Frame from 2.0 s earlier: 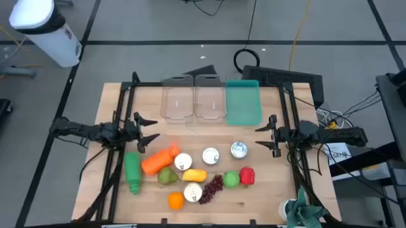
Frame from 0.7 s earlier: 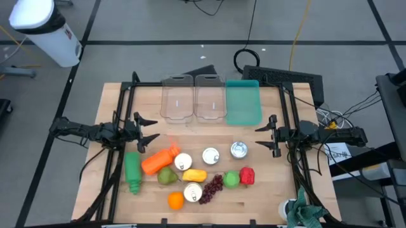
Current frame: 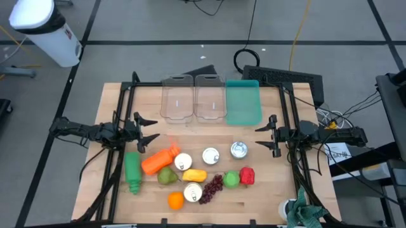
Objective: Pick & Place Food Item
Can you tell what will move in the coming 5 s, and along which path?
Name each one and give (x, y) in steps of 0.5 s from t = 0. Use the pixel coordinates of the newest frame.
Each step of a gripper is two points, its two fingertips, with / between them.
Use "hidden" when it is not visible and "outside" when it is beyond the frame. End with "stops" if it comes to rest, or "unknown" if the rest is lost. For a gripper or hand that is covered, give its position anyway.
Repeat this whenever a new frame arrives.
robot's left gripper: (158, 122)/(160, 134) (158, 122)/(160, 134) (158, 122)/(160, 134) (158, 122)/(160, 134) (158, 121)/(160, 133) (158, 123)/(157, 131) (150, 144)/(155, 148) (124, 158)/(135, 162) (125, 163)/(137, 166) (122, 165)/(134, 165) (125, 173)/(139, 172)

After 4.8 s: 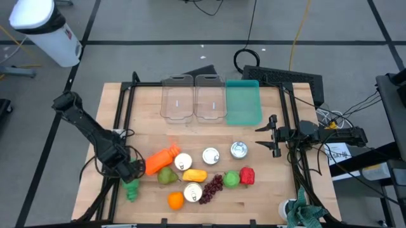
green bottle: (131, 179) (134, 179) (138, 177) (145, 164) (148, 139) (154, 110) (160, 97) (165, 92) (169, 87) (173, 94) (174, 93)
orange bottle: (160, 160) (160, 160) (164, 157) (166, 155) stops
robot's left gripper: (125, 173)/(138, 172) (128, 173)/(142, 173) (131, 172)/(145, 171) (145, 162)/(154, 162) (152, 128)/(159, 129) (158, 100)/(163, 102) (166, 82)/(171, 84) (171, 78)/(180, 80) (167, 86)/(176, 87) (171, 91)/(181, 94) (173, 89)/(184, 93)

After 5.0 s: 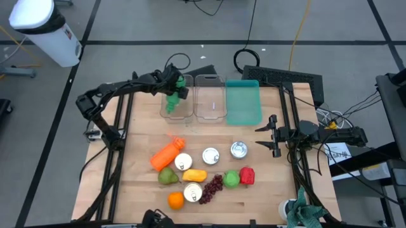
green bottle: (174, 93) (174, 94) (174, 92) (175, 91) (181, 91) (180, 93) (174, 96) (177, 100) (179, 102) (177, 101) (174, 101)
robot's left gripper: (173, 89)/(184, 93) (172, 90)/(183, 93) (171, 89)/(182, 92) (171, 86)/(183, 89) (178, 88)/(189, 91) (177, 89)/(187, 91) (168, 90)/(180, 93) (172, 88)/(183, 92) (179, 101)/(186, 110) (172, 137)/(177, 148) (164, 143)/(173, 152)

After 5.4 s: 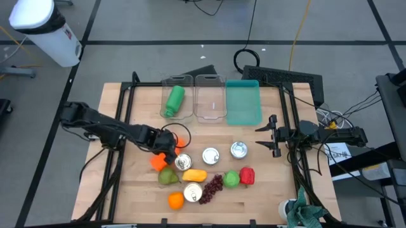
orange bottle: (167, 155) (165, 153) (166, 148) (174, 121) (177, 99) (180, 99) (185, 102) stops
robot's left gripper: (163, 147)/(172, 156) (162, 147)/(170, 156) (167, 142)/(173, 150) (175, 110)/(183, 117) (173, 93)/(182, 97) (175, 95)/(186, 100) (174, 91)/(187, 98) (170, 89)/(183, 98) (167, 102)/(175, 115) (164, 116)/(165, 132) (153, 118)/(153, 135)

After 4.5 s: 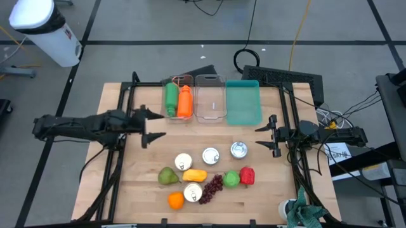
robot's left gripper: (164, 116)/(165, 132) (153, 118)/(153, 135) (159, 127)/(157, 143) (161, 130)/(158, 146) stops
robot's right gripper: (255, 142)/(254, 132) (255, 142)/(254, 132) (256, 141)/(255, 131) (263, 141)/(259, 132) (264, 139)/(259, 132) (275, 155)/(267, 146) (264, 184)/(256, 173) (242, 189)/(237, 172) (242, 194)/(237, 178) (248, 185)/(245, 171) (248, 183)/(247, 169)

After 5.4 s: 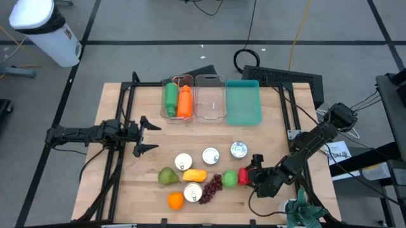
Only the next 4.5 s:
red bell pepper: (245, 176) (245, 177) (247, 179) (247, 178) (246, 176) (237, 166) (232, 153) (230, 143) (227, 127) (227, 112)
robot's right gripper: (248, 186)/(246, 171) (248, 185)/(246, 172) (249, 186)/(247, 173) (249, 185)/(247, 172) (248, 183)/(247, 170) (238, 171)/(239, 157) (234, 159)/(236, 146) (231, 151)/(235, 139) (227, 132)/(232, 121) (227, 116)/(233, 106)

